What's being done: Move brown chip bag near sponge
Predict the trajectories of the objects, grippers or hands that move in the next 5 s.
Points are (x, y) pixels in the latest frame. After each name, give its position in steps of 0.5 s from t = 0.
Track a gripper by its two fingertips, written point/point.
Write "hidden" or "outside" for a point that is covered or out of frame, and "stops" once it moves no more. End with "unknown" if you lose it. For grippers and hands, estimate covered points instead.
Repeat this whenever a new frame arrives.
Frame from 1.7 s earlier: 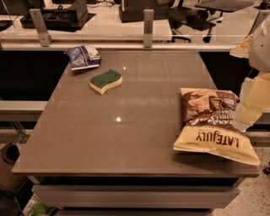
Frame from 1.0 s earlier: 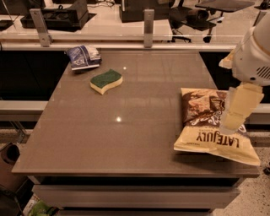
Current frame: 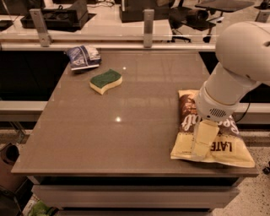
robot gripper: (197, 157)/(195, 102) (196, 154)/(196, 106) (195, 151)/(197, 110) (194, 148)/(198, 113) (194, 148)/(198, 113) (194, 147)/(198, 114) (194, 146)/(198, 114) stops

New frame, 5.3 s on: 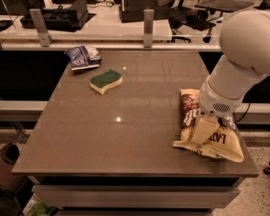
brown chip bag: (208, 125) (208, 125) (208, 125) (208, 125) (206, 120) (203, 115) (200, 113) (200, 104) (198, 79) (190, 51) (176, 31)
robot gripper: (195, 144)/(199, 115) (195, 144)/(199, 115) (195, 143)/(199, 115) (195, 143)/(199, 115) (194, 133)/(197, 112) (193, 120)/(194, 108) (192, 116)/(192, 105) (192, 106)/(192, 95) (189, 81)/(189, 71) (182, 51)/(183, 42) (170, 30)/(170, 23)

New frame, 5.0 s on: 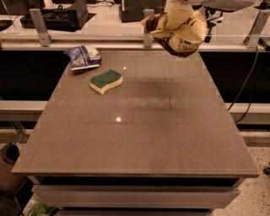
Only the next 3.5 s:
brown chip bag: (176, 31) (162, 30) (152, 32) (144, 37) (138, 43) (138, 45) (137, 48) (137, 56)
robot gripper: (170, 30)/(170, 23) (159, 28)/(159, 21) (151, 29)/(151, 23) (143, 33)/(143, 27) (137, 39)/(136, 33) (137, 41)/(135, 34) (136, 42)/(135, 35) (136, 48)/(130, 27)

